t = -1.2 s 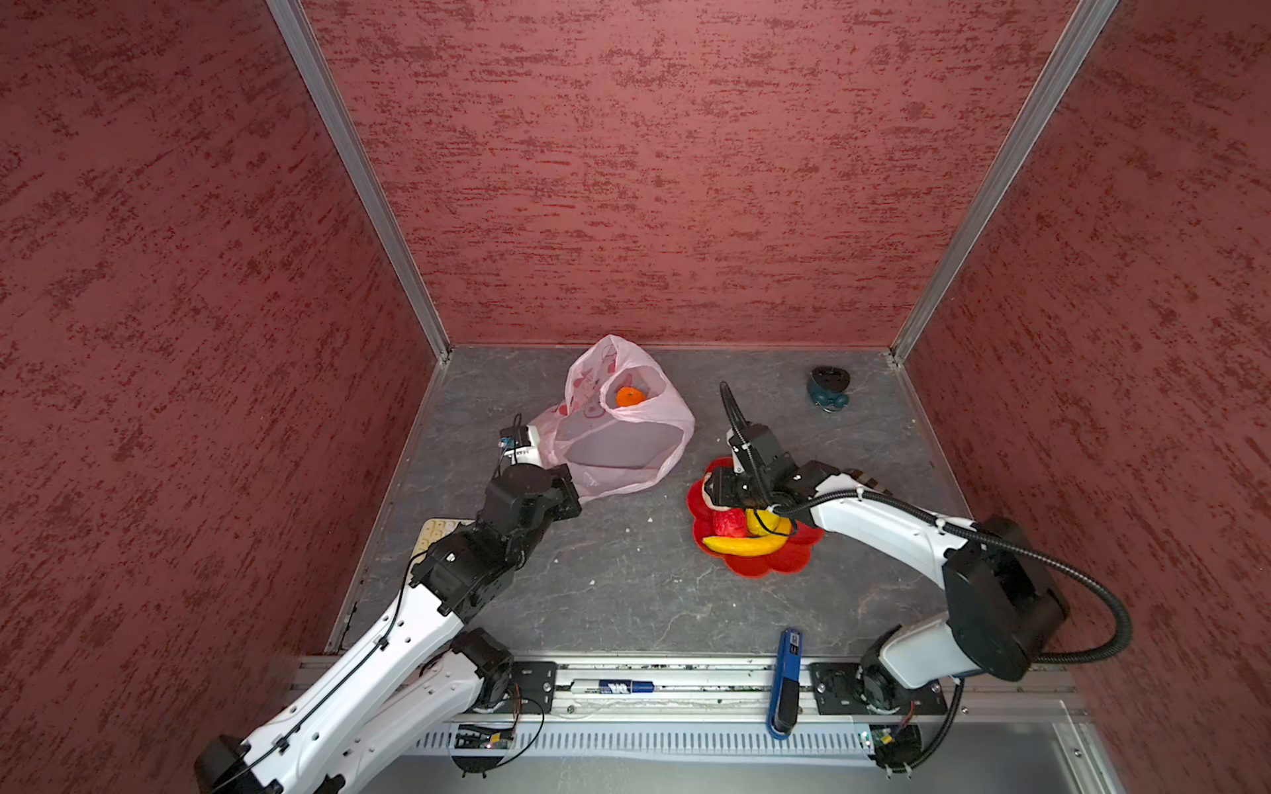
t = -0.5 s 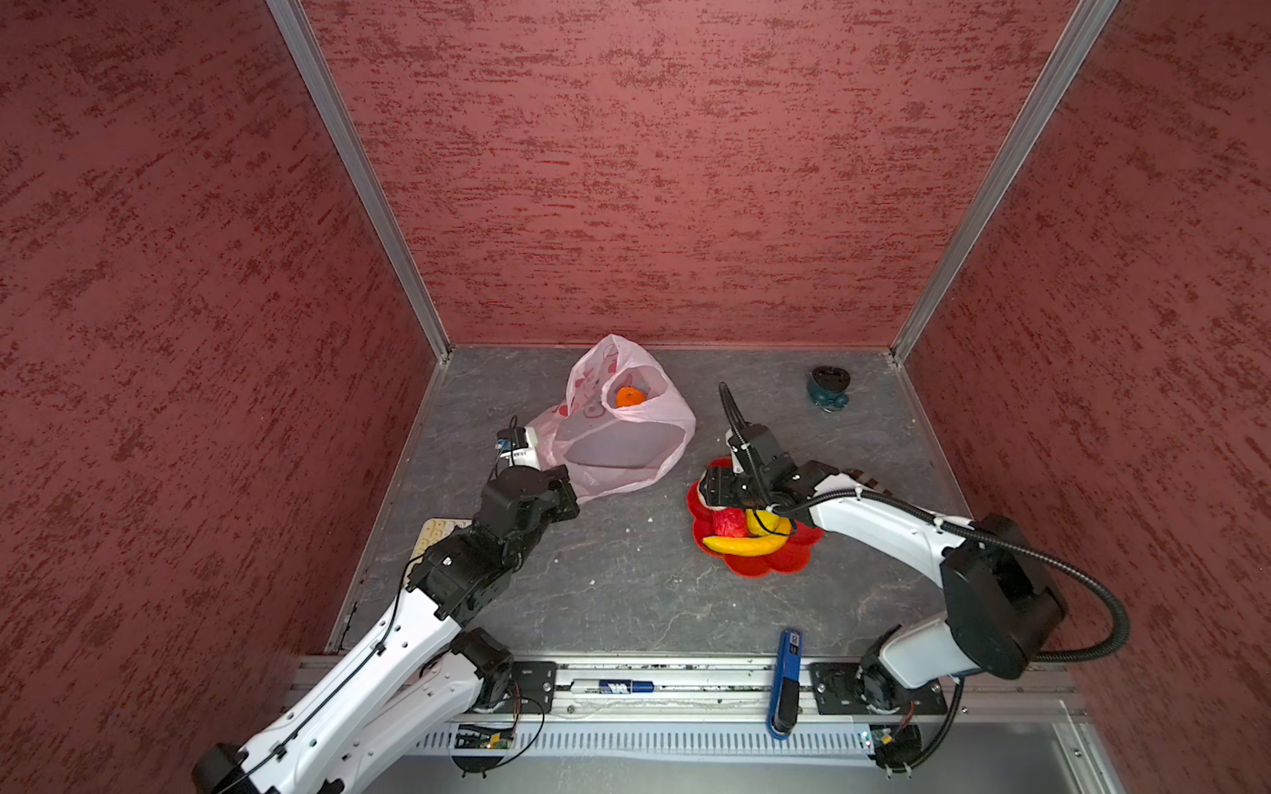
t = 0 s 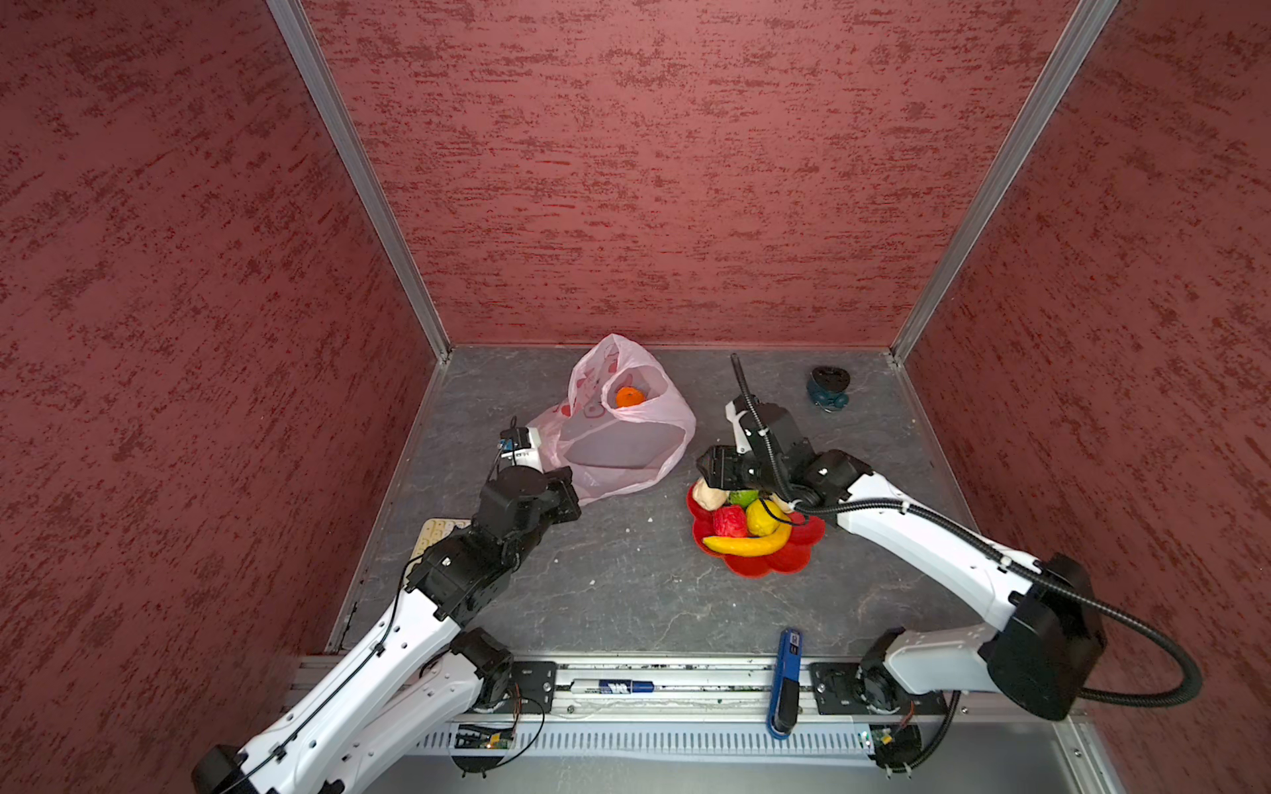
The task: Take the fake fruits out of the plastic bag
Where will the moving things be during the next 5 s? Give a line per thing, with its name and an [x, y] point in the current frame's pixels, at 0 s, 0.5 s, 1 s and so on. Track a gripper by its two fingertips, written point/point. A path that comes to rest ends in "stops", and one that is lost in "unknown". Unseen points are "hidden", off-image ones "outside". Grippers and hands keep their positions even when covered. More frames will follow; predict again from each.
pink plastic bag: [616, 423] [614, 427] [609, 437] [607, 445] [606, 451] [606, 452] [606, 450] [612, 447] [633, 439] [661, 425] [647, 419]
fake orange: [630, 399] hidden hidden hidden hidden hidden hidden hidden hidden [624, 445] [657, 425]
robot's left gripper: [569, 470]/[569, 470] [578, 484]/[579, 484] [568, 507]/[569, 507] [570, 526]/[571, 526] [572, 530]/[573, 529] [573, 531]/[573, 531] [573, 531]/[574, 531] [579, 528]/[579, 528] [594, 500]/[595, 500] [601, 466]/[601, 466] [589, 440]/[590, 440]
robot's right gripper: [695, 466]/[724, 465] [578, 452]/[601, 444] [582, 423]/[611, 419] [597, 420]/[634, 417] [601, 413]/[640, 413] [611, 418]/[646, 419] [613, 414]/[640, 416] [612, 416]/[637, 418] [615, 435]/[640, 435] [612, 445]/[635, 443] [649, 428]/[674, 423]

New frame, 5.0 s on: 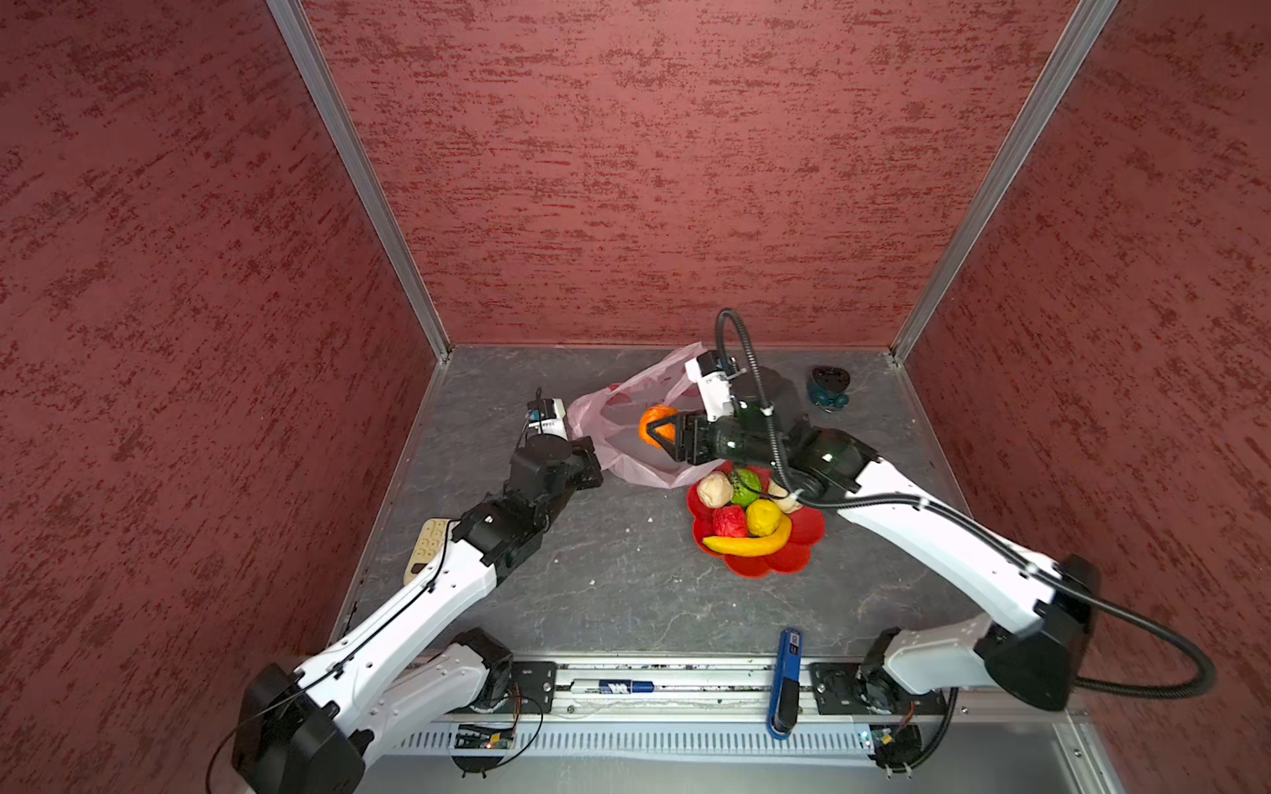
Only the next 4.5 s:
pink plastic bag: [647, 419] [661, 399] [659, 383] [653, 383] [651, 385] [646, 390] stops
fake orange: [657, 425] [741, 488] [751, 506] stops
robot's left gripper: [589, 440]/[590, 440] [589, 376]/[589, 376] [591, 340]/[592, 340] [570, 347]/[570, 347] [546, 362]/[564, 354] [492, 421]/[533, 396] [464, 460]/[504, 431] [482, 457]/[527, 443] [485, 450]/[531, 441] [488, 445]/[534, 437]
robot's right gripper: [650, 428]/[674, 423] [725, 493]/[753, 490] [740, 507]/[768, 507] [727, 504]/[761, 504] [722, 488]/[768, 487] [777, 440]/[823, 452] [840, 447]/[885, 469] [839, 435]/[886, 451] stops

